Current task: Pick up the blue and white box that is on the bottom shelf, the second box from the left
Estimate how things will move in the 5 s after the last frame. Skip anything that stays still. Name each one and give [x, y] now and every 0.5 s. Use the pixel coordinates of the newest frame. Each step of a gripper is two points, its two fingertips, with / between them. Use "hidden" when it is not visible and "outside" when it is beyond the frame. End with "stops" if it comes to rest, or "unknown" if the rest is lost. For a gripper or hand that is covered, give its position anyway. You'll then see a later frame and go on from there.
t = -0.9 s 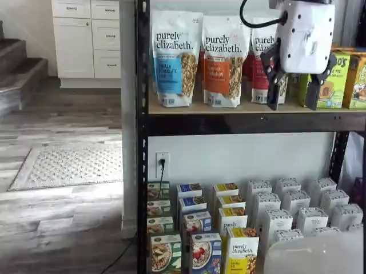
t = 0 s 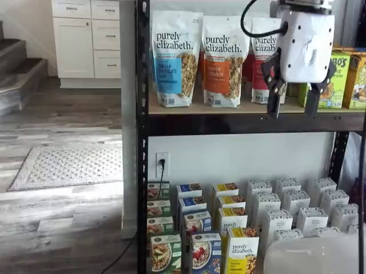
white gripper with black fingers: [275, 119]/[312, 118] [271, 137]/[308, 135] [259, 156]/[293, 154] [248, 174]/[281, 173] [238, 193]/[269, 191] [232, 205]/[263, 203] [227, 215]/[259, 214] [222, 223]/[253, 222] [216, 228]/[246, 227] [211, 232]/[240, 230] [206, 236]/[233, 233]

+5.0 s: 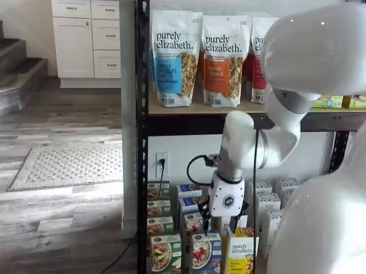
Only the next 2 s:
white gripper with black fingers: [206, 236]/[233, 233] [200, 242]/[227, 240] [198, 246]/[224, 243] [200, 243]/[226, 241] [202, 241]/[227, 239]

